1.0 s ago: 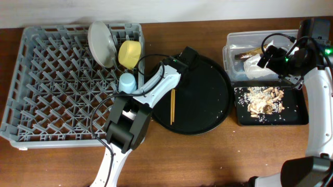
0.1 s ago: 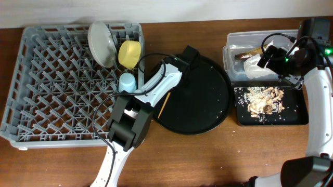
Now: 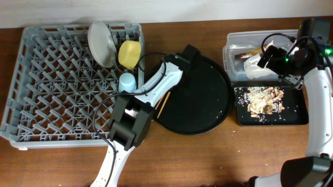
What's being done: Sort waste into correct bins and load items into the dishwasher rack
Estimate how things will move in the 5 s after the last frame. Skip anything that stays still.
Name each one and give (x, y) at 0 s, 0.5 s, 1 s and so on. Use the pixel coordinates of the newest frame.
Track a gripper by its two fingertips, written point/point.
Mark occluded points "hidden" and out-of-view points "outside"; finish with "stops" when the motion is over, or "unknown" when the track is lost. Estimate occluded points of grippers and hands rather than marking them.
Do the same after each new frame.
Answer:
wooden chopstick: (169, 86) (142, 74) (106, 74) hidden (112, 79) stops
wooden chopstick: (172, 94) (172, 88) (172, 88) (172, 88) (172, 88) (172, 88) (162, 68) (112, 68) (110, 80) hidden (110, 83)
robot's left gripper: (174, 82)/(174, 82) (135, 48)/(135, 48) (105, 57)/(107, 57) (133, 51)/(148, 55) (170, 74)/(181, 81) (173, 82)/(177, 84) (168, 59)/(168, 59) (110, 57)/(110, 57) (101, 56)/(111, 56) (96, 108)/(129, 102) (90, 91)/(122, 88)

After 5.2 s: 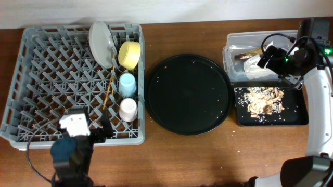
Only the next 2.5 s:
robot's left gripper: (76, 111)/(106, 108) (71, 124)/(99, 118) stops
robot's right gripper: (261, 62)/(285, 77) (261, 62)/(285, 77) (261, 62)/(285, 77) (253, 48)/(283, 53) (242, 100)/(272, 100) (237, 112)/(265, 112)

